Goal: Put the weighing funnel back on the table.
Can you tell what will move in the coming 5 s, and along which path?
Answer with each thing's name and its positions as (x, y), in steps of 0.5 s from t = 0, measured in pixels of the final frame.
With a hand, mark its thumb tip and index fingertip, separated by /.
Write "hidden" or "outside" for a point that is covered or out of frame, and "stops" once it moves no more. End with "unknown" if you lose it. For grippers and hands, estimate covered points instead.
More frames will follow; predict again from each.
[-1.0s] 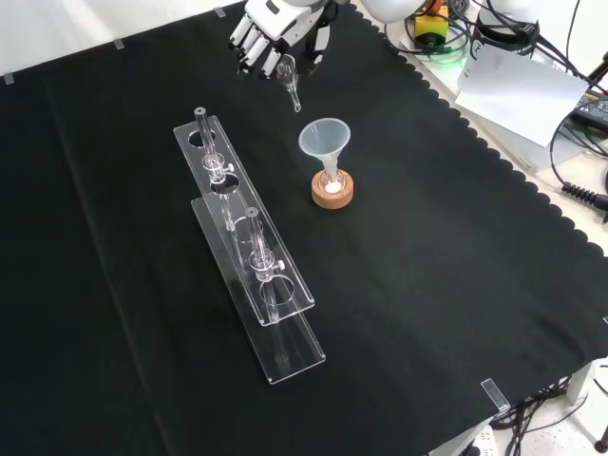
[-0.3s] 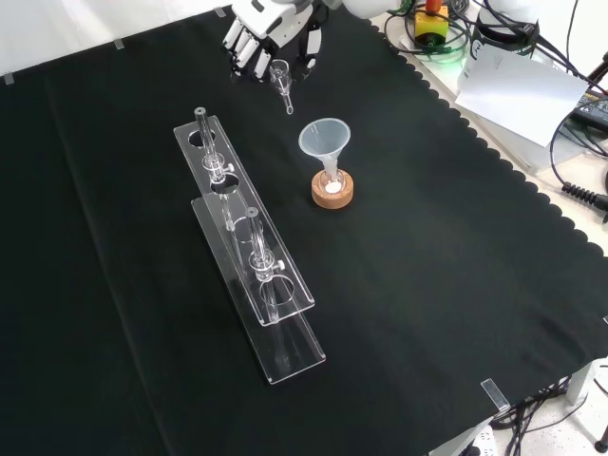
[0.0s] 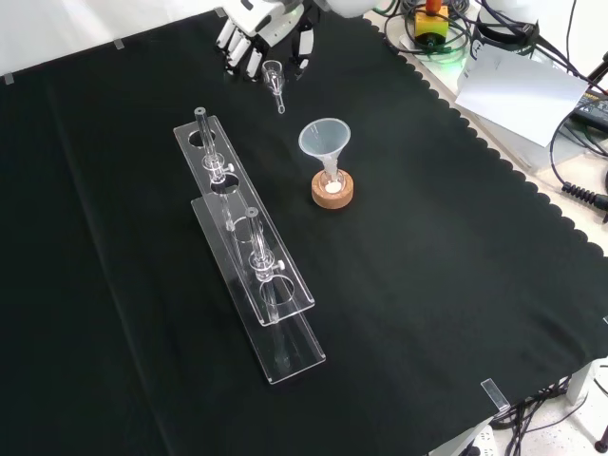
clear glass weighing funnel: (275, 82) (259, 85) (246, 103) (240, 117) (241, 125) (239, 130) (237, 134) (236, 137) (236, 138) (235, 139) (231, 142)
white five-fingered robot hand: (291, 76)/(254, 81) (275, 81)/(239, 85) (263, 96)/(226, 102) (257, 110)/(221, 117) (258, 119)/(223, 125) (256, 124)/(221, 130) (254, 129)/(220, 135) (253, 132)/(219, 138) (252, 134)/(219, 140) (251, 135)/(216, 139) (250, 133)/(205, 132)

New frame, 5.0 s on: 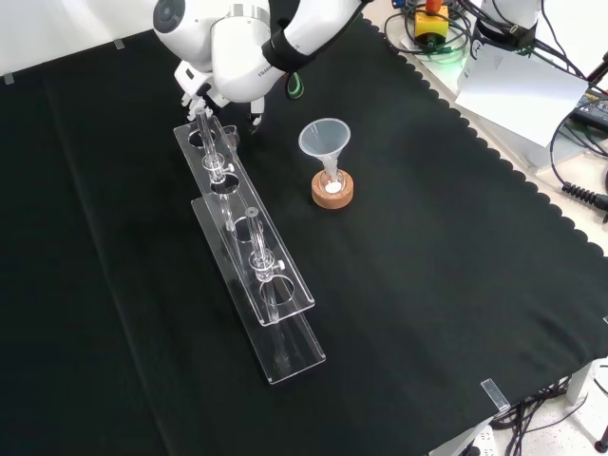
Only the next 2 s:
white five-fingered robot hand: (250, 133)/(205, 132) (251, 123)/(195, 122) (250, 105)/(192, 105) (260, 87)/(201, 85) (266, 77)/(206, 73)

